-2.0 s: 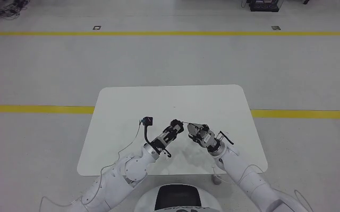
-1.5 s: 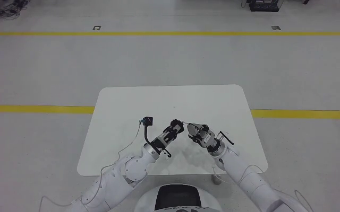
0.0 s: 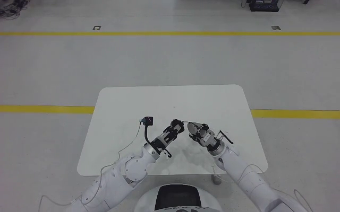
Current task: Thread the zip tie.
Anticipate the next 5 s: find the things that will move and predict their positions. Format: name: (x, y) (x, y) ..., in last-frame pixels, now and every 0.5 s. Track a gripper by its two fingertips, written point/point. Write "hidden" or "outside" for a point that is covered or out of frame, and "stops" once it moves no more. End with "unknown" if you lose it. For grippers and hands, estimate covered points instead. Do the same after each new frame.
black zip tie: (194, 123) (191, 124) (186, 123) (182, 120) (180, 119) (177, 116) (177, 118) (173, 118) (172, 120) (176, 121) (177, 120)
black zip tie: (178, 125) (179, 126) (179, 126) (176, 124) (175, 123) (175, 124) (176, 127) (173, 127) (172, 129) (176, 130) (177, 129)
robot's left gripper: (181, 122)/(181, 122) (182, 123)/(182, 123) (182, 123)/(182, 123) (179, 121)/(179, 121) (178, 120)/(178, 120) (178, 120)/(178, 120) (180, 126)/(179, 126) (175, 122)/(174, 122) (175, 124)/(175, 123) (179, 127)/(178, 127) (180, 126)/(180, 126)
robot's right gripper: (189, 122)/(189, 123) (187, 124)/(187, 124) (188, 122)/(186, 125) (200, 115)/(183, 142) (201, 118)/(184, 143) (202, 128)/(188, 151) (204, 126)/(188, 151) (209, 120)/(188, 146) (208, 118)/(187, 145) (207, 118)/(185, 144) (204, 118)/(184, 140)

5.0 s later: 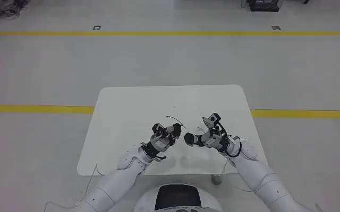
black zip tie: (177, 120) (179, 123) (180, 123) (180, 124) (180, 124) (180, 124) (181, 126) (183, 127) (185, 128) (186, 128) (188, 128)
robot's right gripper: (204, 118)/(184, 140) (206, 118)/(184, 139) (191, 124)/(184, 132) (186, 128)/(184, 130) (186, 129)/(185, 130) (186, 130)/(186, 131) (188, 130)/(188, 130) (192, 128)/(191, 129) (194, 127)/(193, 128) (195, 127)/(194, 127) (197, 126)/(196, 126)

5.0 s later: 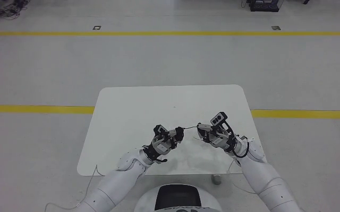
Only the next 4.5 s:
black zip tie: (188, 128) (189, 128) (191, 127) (192, 127) (193, 127) (195, 127) (193, 128) (185, 132) stops
robot's left gripper: (183, 130)/(183, 130) (183, 130)/(183, 130) (183, 130)/(183, 130) (183, 130)/(183, 130) (183, 130)/(183, 130) (183, 130)/(183, 130) (183, 130)/(183, 130) (183, 130)/(183, 130) (183, 130)/(183, 130) (178, 125)/(178, 125)
robot's right gripper: (197, 126)/(196, 126) (199, 126)/(198, 126) (200, 125)/(200, 125) (201, 125)/(201, 125) (202, 125)/(202, 125) (203, 125)/(203, 125) (205, 124)/(205, 124) (212, 122)/(212, 123) (227, 115)/(206, 131) (238, 112)/(211, 131)

